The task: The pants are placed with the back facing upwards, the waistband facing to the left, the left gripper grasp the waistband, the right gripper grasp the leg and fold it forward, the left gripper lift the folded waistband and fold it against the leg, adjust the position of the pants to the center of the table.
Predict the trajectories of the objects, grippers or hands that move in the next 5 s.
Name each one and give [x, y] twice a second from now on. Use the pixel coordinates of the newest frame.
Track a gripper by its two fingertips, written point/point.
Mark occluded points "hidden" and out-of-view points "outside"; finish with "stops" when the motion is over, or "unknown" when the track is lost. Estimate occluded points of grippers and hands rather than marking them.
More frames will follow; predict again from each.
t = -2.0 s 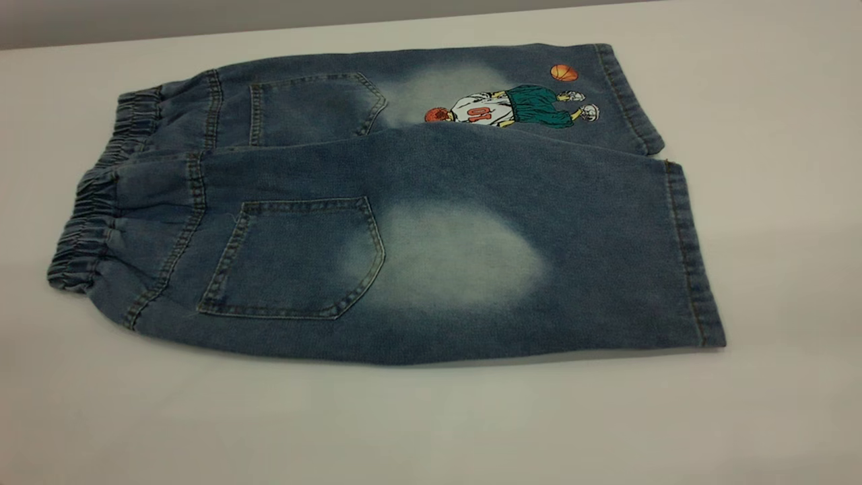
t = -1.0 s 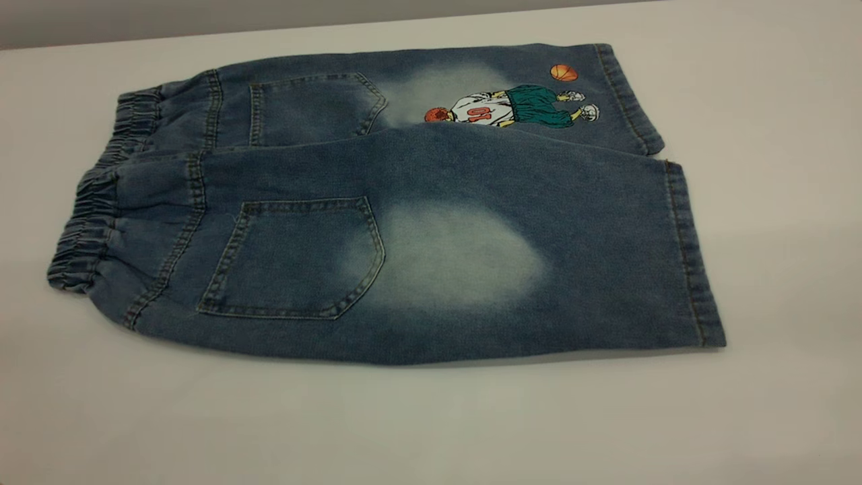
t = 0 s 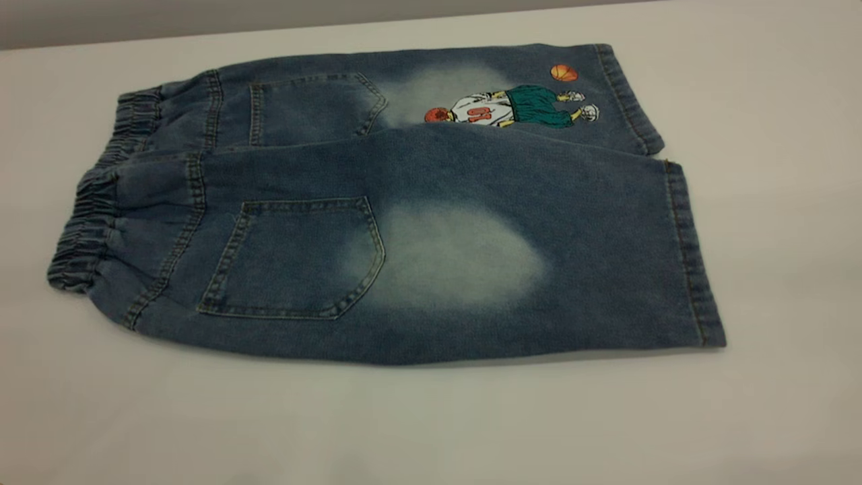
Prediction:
right gripper: outside outside outside [691, 34]/[727, 109] [695, 165]/[731, 234] [687, 243]/[721, 309] [672, 264]/[702, 330] [659, 272]/[686, 338] [656, 233]/[679, 299] [652, 239]/[671, 307] [651, 217]/[671, 287]

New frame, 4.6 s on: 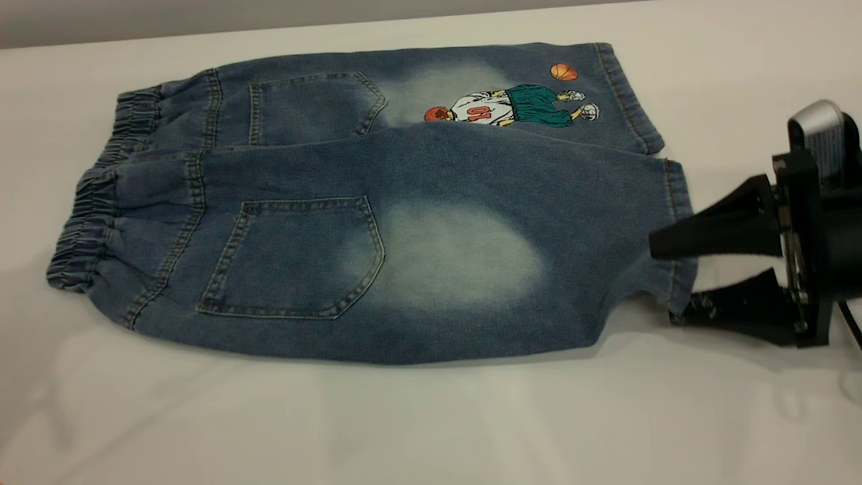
blue denim pants: [392, 210] [392, 210] [392, 210] [392, 210] [392, 210] [395, 210] [409, 208] [423, 206] stops
right gripper: [651, 244]/[669, 313] [651, 206]/[672, 278] [655, 309]/[669, 339] [648, 283]/[657, 301] [644, 278]/[664, 316] [650, 274]/[675, 325] [674, 244]/[691, 279] [698, 215]/[707, 234] [707, 191]/[712, 201] [694, 176]/[699, 187] [681, 162]/[687, 174]

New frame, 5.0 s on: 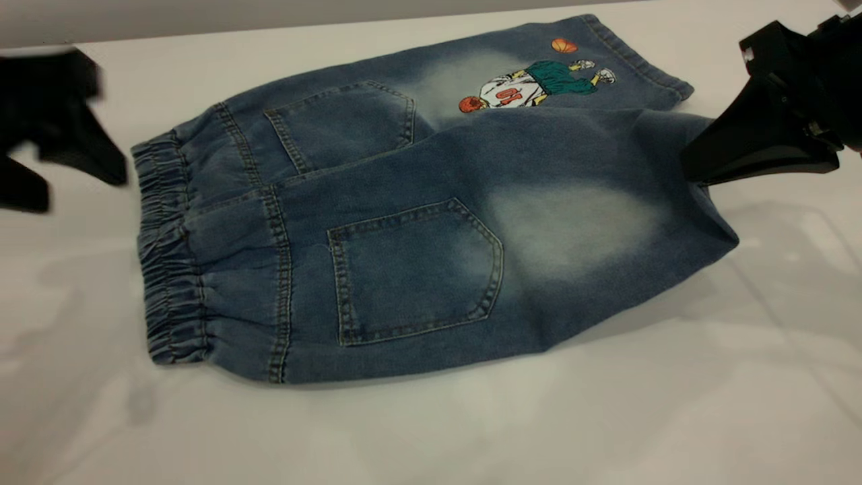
left gripper: [124, 175]/[47, 199] [146, 227]/[71, 246] [169, 278]/[95, 293] [192, 329]/[119, 340] [192, 323]/[128, 334] [191, 314]/[136, 325] [190, 305]/[145, 316] [182, 314]/[152, 321] [195, 329]/[139, 339] [241, 311]/[198, 319] [240, 332]/[203, 340]

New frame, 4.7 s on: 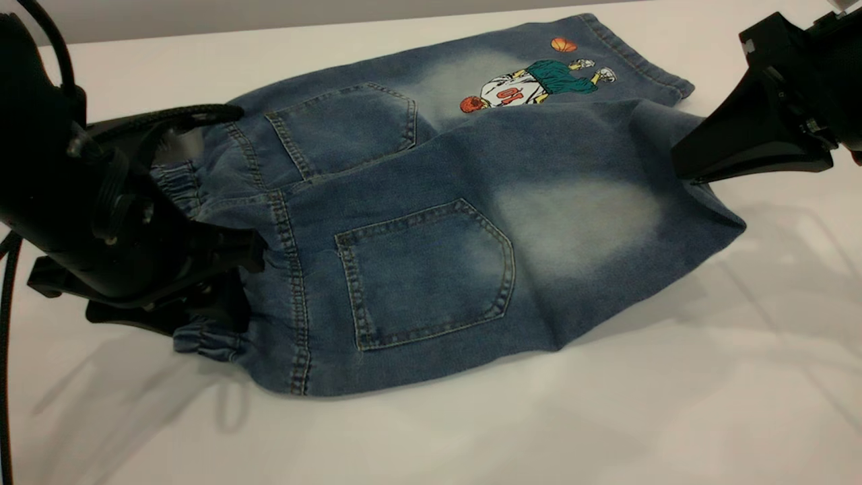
blue denim pants: [435, 205] [436, 206] [435, 203] [434, 167] [434, 130] [430, 108] [420, 103] [411, 97] [411, 92] [412, 88] [411, 85]
left gripper: [245, 321]/[202, 327] [236, 341]/[203, 349] [226, 330]/[213, 334] [247, 201]/[235, 206] [268, 71]/[257, 78] [251, 31]/[241, 38] [235, 28]/[224, 36] [219, 26]/[208, 34] [223, 34]/[212, 42] [228, 42]/[217, 50] [227, 53]/[217, 61]
right gripper: [672, 158]/[677, 172] [672, 158]/[677, 172] [667, 156]/[672, 171] [655, 100]/[661, 115] [644, 44]/[649, 58] [652, 11]/[657, 24] [657, 6]/[662, 16] [662, 0]/[668, 8] outside outside outside

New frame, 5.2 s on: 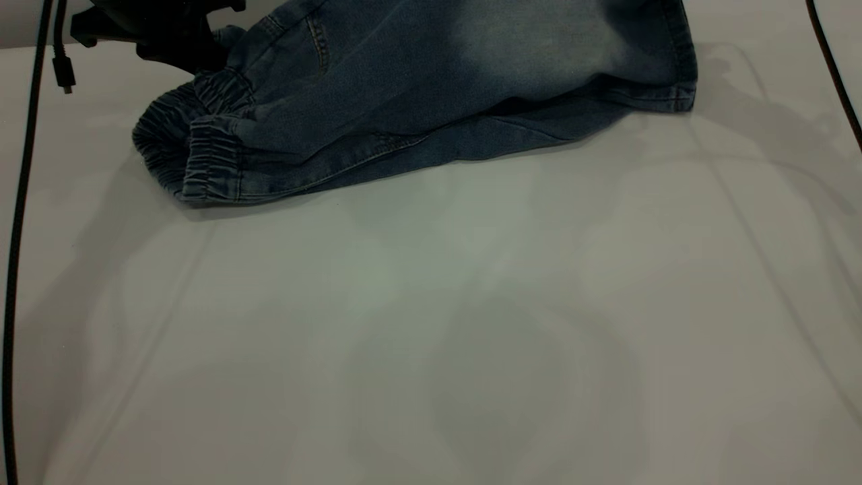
left gripper: [226, 58]/[215, 66] [233, 57]/[195, 64] [236, 28]/[178, 37] outside [185, 24]/[110, 30] [157, 53]/[83, 61] [199, 100]/[128, 104] [207, 107]/[154, 111] [215, 115]/[180, 119] [223, 122]/[206, 126] [215, 123]/[205, 127]
right gripper: outside outside outside outside outside outside [558, 3]/[620, 7] [547, 5]/[610, 8] [536, 7]/[600, 9] [526, 9]/[590, 11] [493, 42]/[558, 35]

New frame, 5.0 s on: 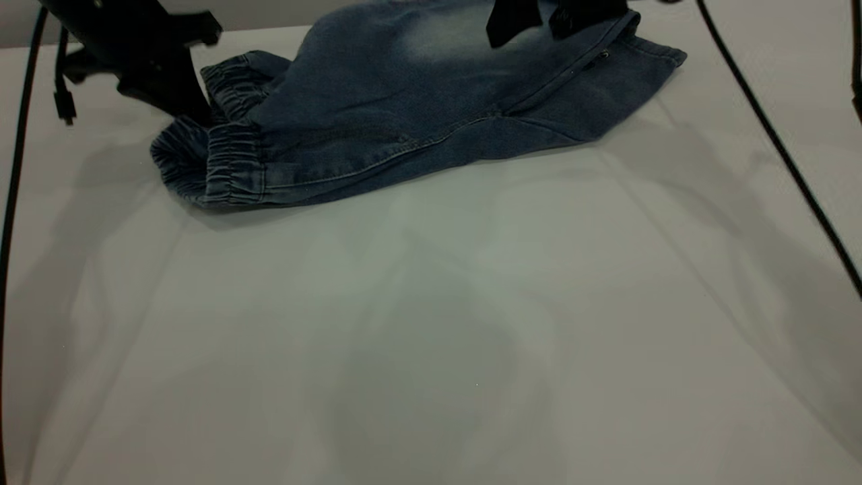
blue denim pants: [414, 93] [391, 94] [350, 102] [370, 95] [389, 98] [404, 106] [409, 108] [414, 109] [409, 119] [400, 128] [407, 129]
left gripper: [215, 123]/[205, 127] [152, 57]/[143, 63] [120, 34]/[109, 40] outside outside outside outside outside outside outside outside
right gripper: [493, 42]/[558, 35] [489, 51]/[554, 45] [462, 70]/[527, 58] [436, 122]/[462, 122] [413, 168]/[424, 175] [420, 183]/[432, 189] [451, 174]/[463, 179] [481, 165]/[493, 170] [470, 178]/[482, 183] [453, 98]/[465, 104] outside

